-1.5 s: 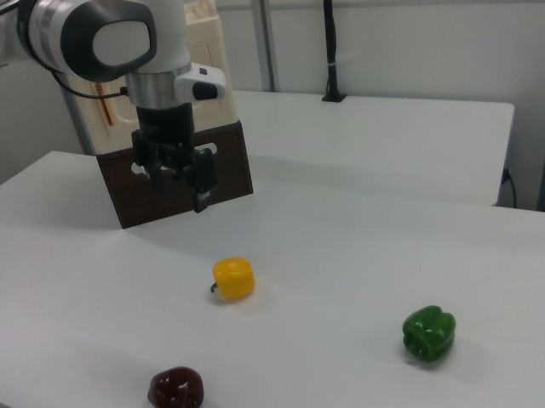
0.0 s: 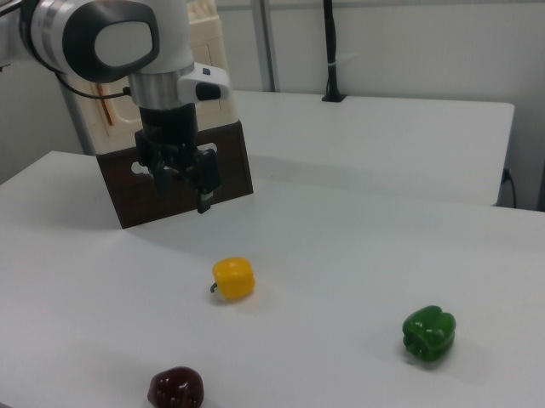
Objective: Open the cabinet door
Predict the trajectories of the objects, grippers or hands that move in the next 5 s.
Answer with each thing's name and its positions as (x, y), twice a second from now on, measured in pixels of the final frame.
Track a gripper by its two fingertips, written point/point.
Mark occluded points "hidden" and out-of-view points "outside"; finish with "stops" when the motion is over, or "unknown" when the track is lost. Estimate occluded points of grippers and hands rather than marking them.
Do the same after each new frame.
gripper: (205, 212)/(167, 195) (206, 213)/(169, 196) (206, 212)/(169, 195) (207, 208)/(166, 194) (202, 186)/(160, 175) (153, 141)/(109, 129) (130, 112)/(87, 105) (115, 101)/(72, 97) (131, 109)/(91, 107) (121, 108)/(96, 107) (120, 110)/(96, 109)

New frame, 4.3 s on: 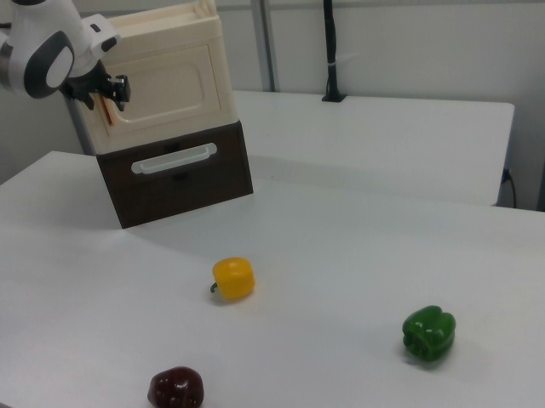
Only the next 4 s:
cream cabinet door with orange handle: (158, 90) (157, 90) (157, 89) (157, 91) (158, 96) (160, 100) (163, 101) stops
gripper: (125, 109)/(97, 108) (121, 108)/(97, 107) (115, 111)/(106, 111) (114, 111)/(106, 111) (114, 118)/(107, 118) (137, 141)/(116, 137) (203, 172)/(159, 160) (230, 192)/(189, 180) (246, 200)/(209, 185)

